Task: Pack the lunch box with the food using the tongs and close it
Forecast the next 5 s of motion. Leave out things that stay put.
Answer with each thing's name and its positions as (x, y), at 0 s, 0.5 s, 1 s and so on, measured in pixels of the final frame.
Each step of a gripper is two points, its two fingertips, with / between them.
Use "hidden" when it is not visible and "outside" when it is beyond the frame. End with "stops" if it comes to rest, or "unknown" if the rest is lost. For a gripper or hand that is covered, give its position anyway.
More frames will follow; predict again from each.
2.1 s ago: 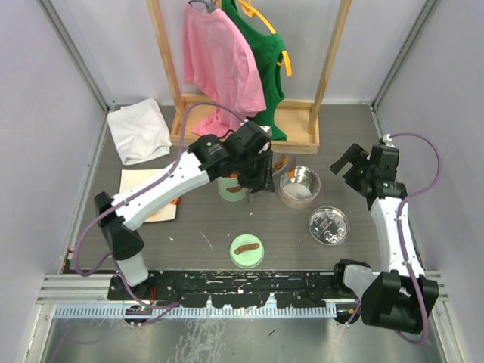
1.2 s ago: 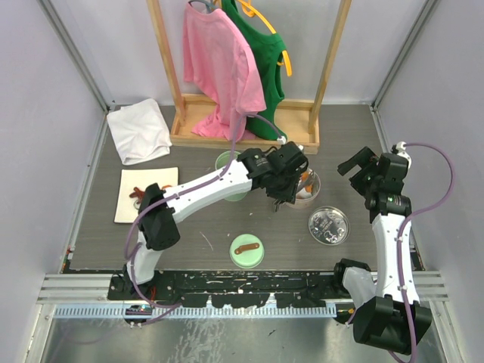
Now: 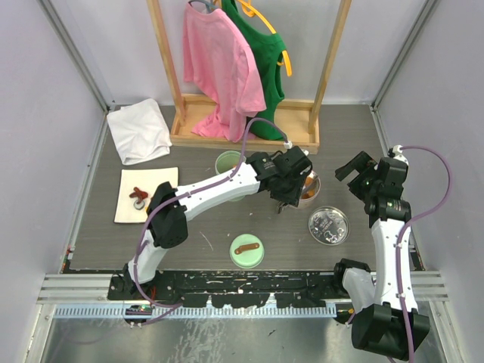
metal tongs: (298, 193) (299, 189) (254, 161) (196, 178) (159, 192) (157, 198) (156, 199) (154, 199) (151, 198) (149, 189) (161, 178)
orange-brown food piece: hidden (166, 188) hidden hidden (166, 188) (166, 188) (164, 188) (160, 187) (156, 186) (157, 173) (178, 154)
robot's left gripper: (288, 202)/(297, 205) (288, 198)/(298, 201) (250, 171)/(260, 172) (169, 174)/(180, 171) (153, 206)/(166, 204) (150, 210)/(163, 208) (151, 209)/(162, 207) (150, 210)/(160, 207) (148, 208)/(156, 206) (145, 202)/(152, 200) (162, 184)/(169, 181)
robot's right gripper: (338, 171)/(358, 189) (338, 171)/(358, 189) (335, 171)/(355, 188) (326, 170)/(345, 186) (322, 169)/(340, 185) (321, 166)/(339, 181) (320, 165)/(336, 180) stops

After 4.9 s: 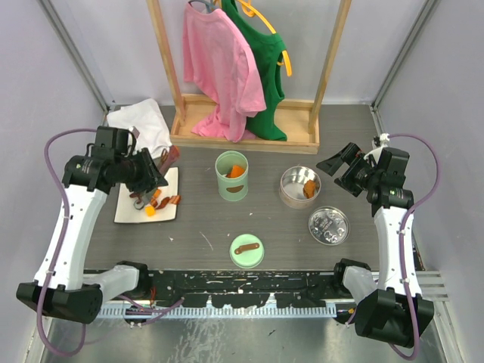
metal tongs: (156, 177) (205, 182) (254, 188) (280, 192) (287, 189) (287, 190) (287, 187) (272, 171) (222, 176) (167, 190) (170, 203)
orange-brown food piece: (172, 154) (223, 162) (274, 170) (299, 177) (301, 176) (297, 183) (293, 192) stops
robot's left gripper: (159, 186)/(166, 183) (200, 182)/(207, 181) (255, 192)/(262, 194) (271, 200)/(278, 203) (278, 196)/(285, 199) (278, 199)/(285, 201) (276, 196)/(287, 200) (272, 181)/(282, 184) (207, 166)/(218, 166) (161, 199)/(172, 197) (167, 212)/(178, 211)
robot's right gripper: (319, 165)/(335, 179) (322, 164)/(339, 179) (330, 166)/(349, 182) (335, 166)/(355, 183) (335, 167)/(356, 184) (335, 167)/(355, 184) (334, 167)/(355, 184) (333, 167)/(354, 184) (330, 165)/(350, 182) stops

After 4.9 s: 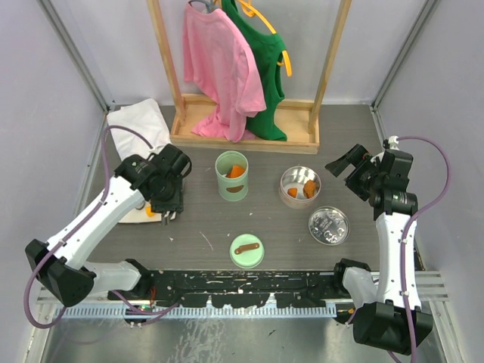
metal tongs: (170, 203) (170, 205) (169, 206) (169, 207) (169, 207) (166, 205) (163, 200) (165, 190) (195, 184) (226, 178) (261, 181)
striped bacon piece: hidden hidden hidden hidden hidden hidden hidden (173, 167) (210, 163) (250, 158) (287, 165)
robot's left gripper: (167, 212)/(178, 211) (166, 213)/(178, 213) (163, 214)/(176, 214) (164, 216)/(176, 217) (165, 217)/(174, 218) (162, 214)/(168, 214) (158, 209)/(165, 209) (161, 197)/(168, 196) (182, 191)/(188, 190) (215, 187)/(221, 187) (262, 194)/(267, 195)

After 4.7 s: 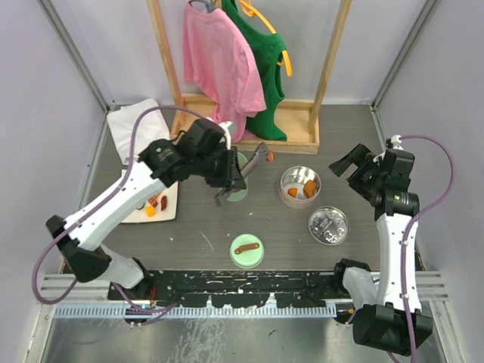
metal tongs: (242, 175) (280, 187) (284, 191) (286, 189) (287, 187) (269, 170) (230, 159) (178, 168) (148, 184) (141, 191) (136, 198)
striped bacon piece: (269, 156) (304, 174) (300, 180) (302, 184) stops
robot's left gripper: (240, 187)/(245, 187) (275, 196)/(280, 197) (277, 200)/(282, 202) (278, 199)/(285, 202) (278, 194)/(286, 197) (266, 177)/(275, 179) (230, 170)/(240, 171) (164, 174)/(178, 172) (144, 194)/(156, 190) (134, 209)/(145, 201) (135, 211)/(145, 203)

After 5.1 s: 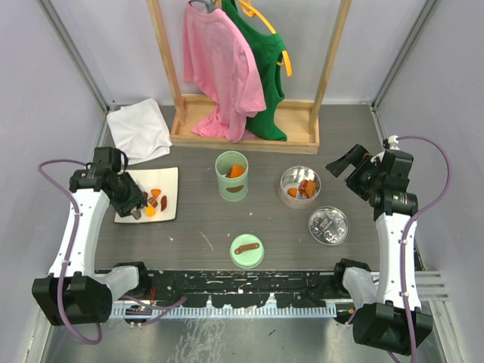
metal tongs: (135, 200) (135, 200) (135, 202) (134, 202) (135, 201) (138, 195) (143, 185) (150, 176) (189, 177) (257, 188) (281, 191)
dark red octopus piece: (138, 194) (138, 194) (139, 193) (139, 193) (140, 192) (142, 183) (148, 164) (160, 148) (205, 152) (276, 170) (298, 177)
robot's left gripper: (136, 212)/(145, 205) (136, 214)/(145, 207) (137, 214)/(143, 209) (136, 213)/(142, 209) (137, 211)/(142, 206) (140, 204)/(146, 199) (146, 196)/(151, 192) (152, 183)/(156, 179) (193, 181)/(198, 180) (262, 193)/(268, 194) (275, 200)/(281, 201)

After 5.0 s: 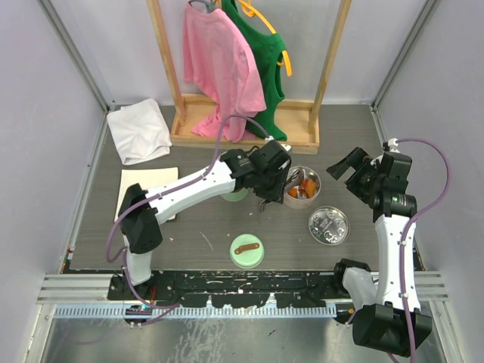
metal tongs: (281, 191) (283, 189) (254, 187) (198, 197) (151, 207) (148, 212) (147, 215) (146, 216) (145, 211) (161, 192) (226, 179)
robot's left gripper: (275, 199)/(281, 201) (272, 198)/(282, 201) (250, 177)/(259, 179) (156, 185)/(166, 182) (150, 219)/(160, 217) (142, 223)/(154, 221) (137, 226)/(152, 222) (139, 232)/(152, 230) (141, 229)/(150, 227) (143, 202)/(151, 199) (213, 182)/(221, 182)

